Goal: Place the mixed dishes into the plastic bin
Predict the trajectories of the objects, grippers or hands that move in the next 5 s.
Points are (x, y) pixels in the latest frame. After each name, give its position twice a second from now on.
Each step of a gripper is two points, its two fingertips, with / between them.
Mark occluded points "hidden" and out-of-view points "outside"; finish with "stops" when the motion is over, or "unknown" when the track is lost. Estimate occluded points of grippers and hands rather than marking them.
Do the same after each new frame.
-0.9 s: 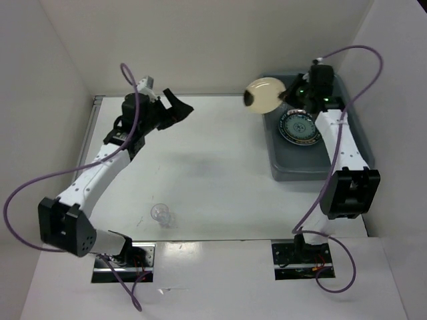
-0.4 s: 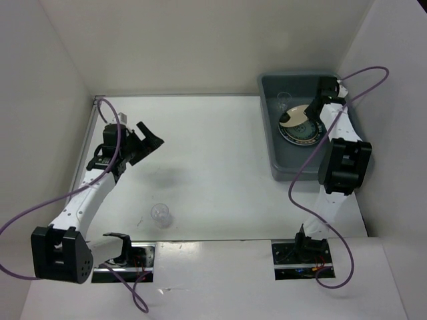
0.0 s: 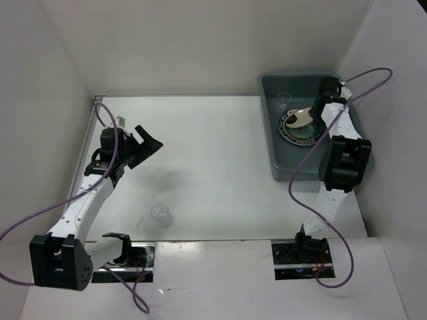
clear plastic cup: (161, 214) (161, 214) (161, 214) (161, 214) (161, 214) (161, 214) (162, 213) (199, 124) (296, 123) (293, 148) (288, 153)
robot's left gripper: (145, 155)/(161, 144) (146, 157)/(161, 145) (140, 163)/(157, 151) (123, 166)/(142, 154) (111, 168)/(130, 153) (109, 172)/(127, 156) (109, 173)/(126, 157) (108, 173)/(126, 157) (112, 173)/(130, 158) stops
robot's right gripper: (317, 120)/(317, 120) (316, 120)/(323, 127) (298, 115)/(307, 122) (201, 158)/(213, 154) (176, 203)/(184, 195) (163, 203)/(169, 197) (166, 205)/(166, 205) (212, 116)/(212, 116) (315, 124)/(315, 124) (302, 152)/(302, 152) (298, 150)/(301, 152)

